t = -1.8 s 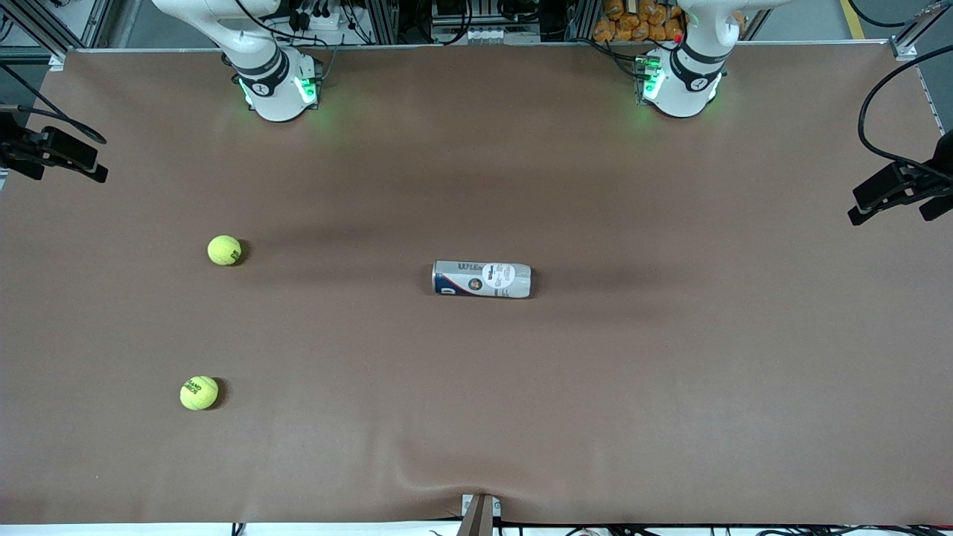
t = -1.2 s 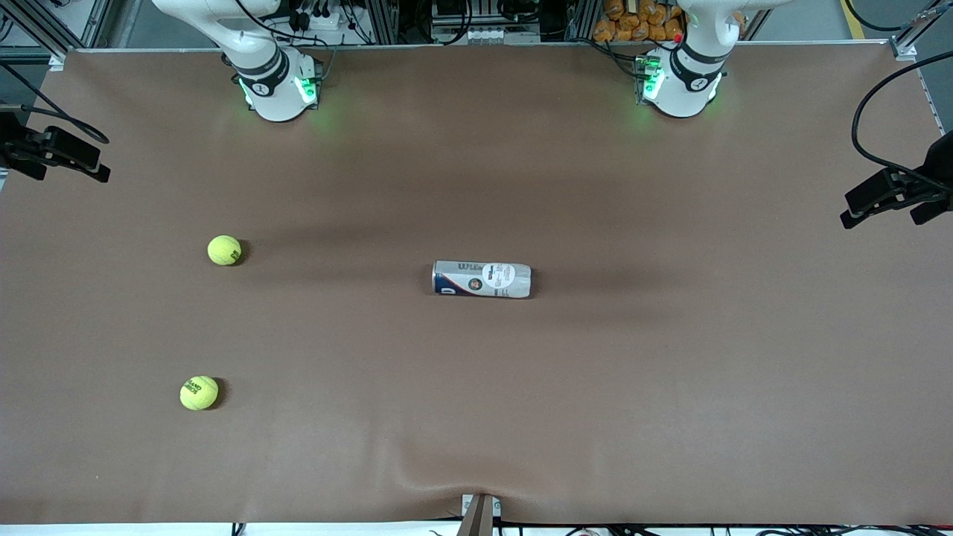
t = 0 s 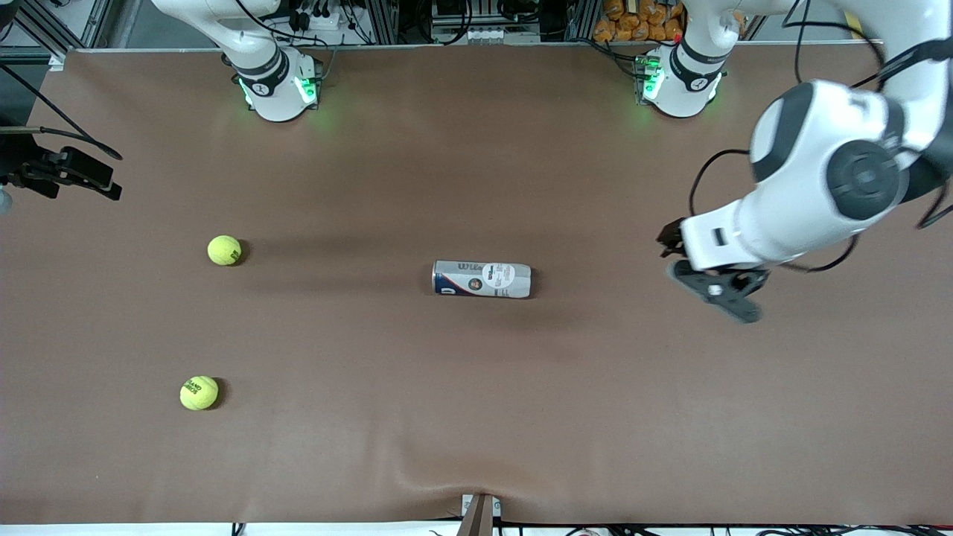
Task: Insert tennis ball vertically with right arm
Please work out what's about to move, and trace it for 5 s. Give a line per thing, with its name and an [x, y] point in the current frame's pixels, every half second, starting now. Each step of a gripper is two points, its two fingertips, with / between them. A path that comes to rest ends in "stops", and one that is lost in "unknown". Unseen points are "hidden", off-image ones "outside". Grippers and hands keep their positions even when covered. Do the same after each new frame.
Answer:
clear tennis ball can: [481, 280] [481, 280] [481, 280] [481, 280] [481, 279] [481, 279] [481, 281] [479, 291] [451, 296] [428, 301] [417, 310]
robot's left gripper: [666, 254]/[713, 283] [599, 282]/[621, 325] [512, 279]/[522, 321] [501, 267]/[502, 307] [498, 267]/[497, 305] [497, 261]/[495, 299] [494, 260]/[492, 296] [499, 279]/[496, 305] [475, 288]/[476, 314] [433, 288]/[438, 314] [432, 298]/[442, 325]
robot's right gripper: [60, 193]/[117, 194] [61, 194]/[118, 195] [61, 194]/[118, 196] [66, 217]/[122, 219] [103, 245]/[156, 247] [95, 284]/[143, 290] [124, 343]/[169, 349] [164, 366]/[206, 371] [173, 385]/[214, 388] [169, 394]/[210, 397] [168, 395]/[208, 398]

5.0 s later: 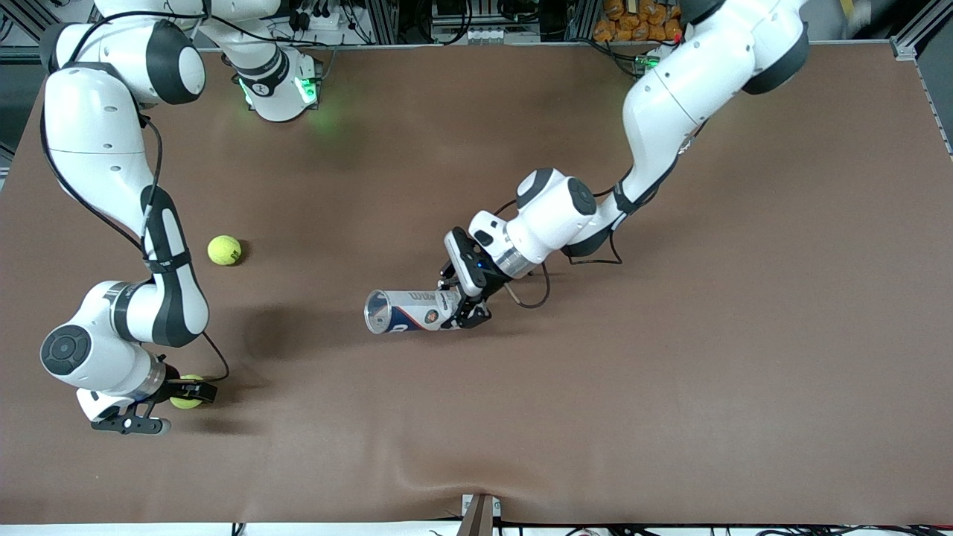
clear tennis ball can: [417, 310] [416, 308] [412, 302] [406, 294] [400, 286] [397, 279] [400, 279] [404, 285] [406, 293] stops
yellow tennis ball: [188, 392] [185, 390] [181, 380] [177, 364] [177, 344] [158, 315] [143, 306] stops
robot's left gripper: [432, 298]/[442, 325] [430, 296]/[439, 324] [413, 284]/[421, 312] [404, 274]/[412, 302] [405, 275]/[414, 303] [404, 267]/[412, 295] [402, 263]/[409, 290] [420, 281]/[428, 311] [415, 280]/[424, 310] [412, 281]/[421, 310] [410, 289]/[419, 319]
robot's right gripper: [168, 395]/[208, 398] [167, 396]/[195, 397] [166, 397]/[194, 398] [171, 383]/[199, 384] [164, 351]/[197, 350] [132, 322]/[165, 326] [131, 313]/[162, 321] stops

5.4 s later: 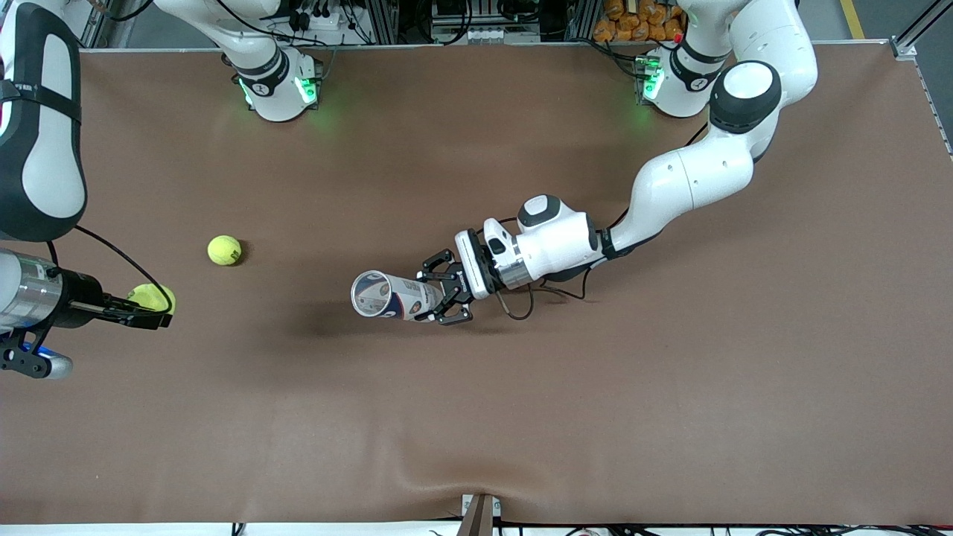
clear tennis ball can: [398, 296] [393, 291] [387, 285] [385, 280] [387, 272] [397, 278] [401, 281] [392, 262] stops
yellow tennis ball: [150, 305] [150, 305] [150, 305] [151, 304] [154, 302] [159, 301] [187, 298] [241, 291] [285, 278] [319, 261] [354, 244]
robot's left gripper: [407, 288]/[415, 318] [402, 285]/[410, 315] [394, 276]/[399, 305] [393, 267]/[397, 297] [393, 245]/[390, 275] [408, 271]/[404, 301] [411, 282]/[408, 311] [396, 257]/[391, 285] [399, 248]/[394, 275] [402, 257]/[398, 285] [401, 258]/[397, 287]
robot's right gripper: [137, 310]/[167, 320] [137, 310]/[167, 320] [137, 310]/[167, 320] [138, 308]/[168, 318] [139, 307]/[168, 317] [144, 306]/[173, 316] [166, 304]/[194, 316] [231, 293]/[257, 309] [272, 276]/[297, 296] [308, 242]/[331, 264] [346, 234]/[369, 257]

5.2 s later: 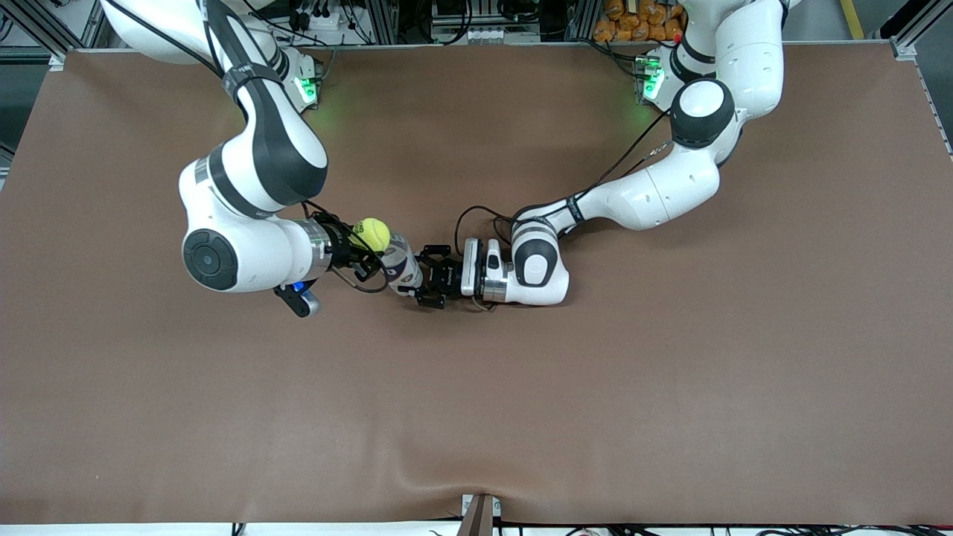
yellow tennis ball: [369, 237] [381, 239] [394, 242] [400, 251] [398, 259] stops
yellow tennis ball: hidden hidden [225, 250] [225, 250] hidden hidden [225, 250] [223, 249] [221, 249] [217, 260] [273, 272]
robot's right gripper: [357, 231]/[379, 253] [375, 229]/[397, 251] [381, 237]/[403, 258] [387, 247]/[408, 269] [378, 247]/[408, 279] [257, 254]/[295, 280] [185, 237]/[221, 253] [203, 238]/[236, 248] [207, 240]/[237, 248] [210, 248]/[232, 254] [265, 274]/[290, 284]

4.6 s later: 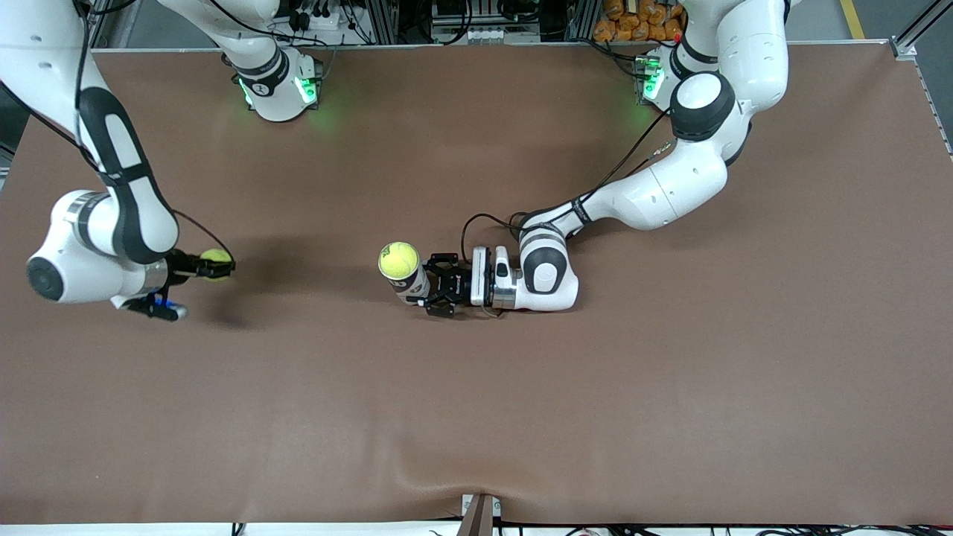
yellow tennis ball: [398, 261] [400, 261] hidden hidden hidden hidden hidden hidden [417, 295] stops
yellow tennis ball: [216, 264] [294, 275] [332, 268] [368, 260] [403, 253] [402, 256] [411, 275] stops
robot's left gripper: [409, 269]/[406, 298] [410, 268]/[407, 299] [412, 269]/[409, 300] [412, 269]/[409, 300] [416, 277]/[414, 309] [416, 277]/[414, 309] [417, 276]/[415, 311] [419, 274]/[416, 312] [420, 274]/[418, 313] [432, 276]/[430, 315] [464, 272]/[463, 314]
robot's right gripper: [209, 260]/[232, 265] [289, 266]/[313, 278] [335, 242]/[359, 260] [404, 226]/[428, 245] [398, 241]/[420, 262] [397, 243]/[419, 264] [391, 245]/[422, 275] [368, 261]/[400, 290] [244, 272]/[279, 296] [168, 260]/[206, 277] [74, 224]/[115, 235]

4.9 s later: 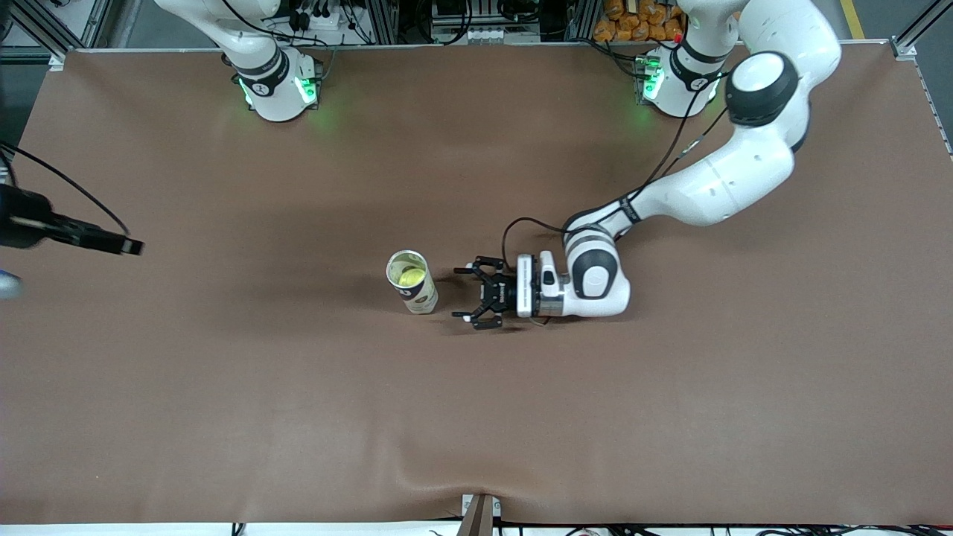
robot's left gripper: [453, 273]/[451, 314] [496, 277]/[496, 319] [574, 295]/[575, 339] [625, 309]/[626, 354] [662, 320]/[669, 363] [678, 326]/[698, 363] [685, 319]/[727, 343] [742, 298]/[798, 302] [837, 239]/[898, 231] [868, 168]/[930, 158] [855, 169]/[916, 160]
robot's right gripper: [99, 234]/[139, 247] [21, 195]/[72, 203] [15, 174]/[72, 178] [39, 171]/[97, 174] [30, 163]/[91, 164] [19, 155]/[80, 157] stops

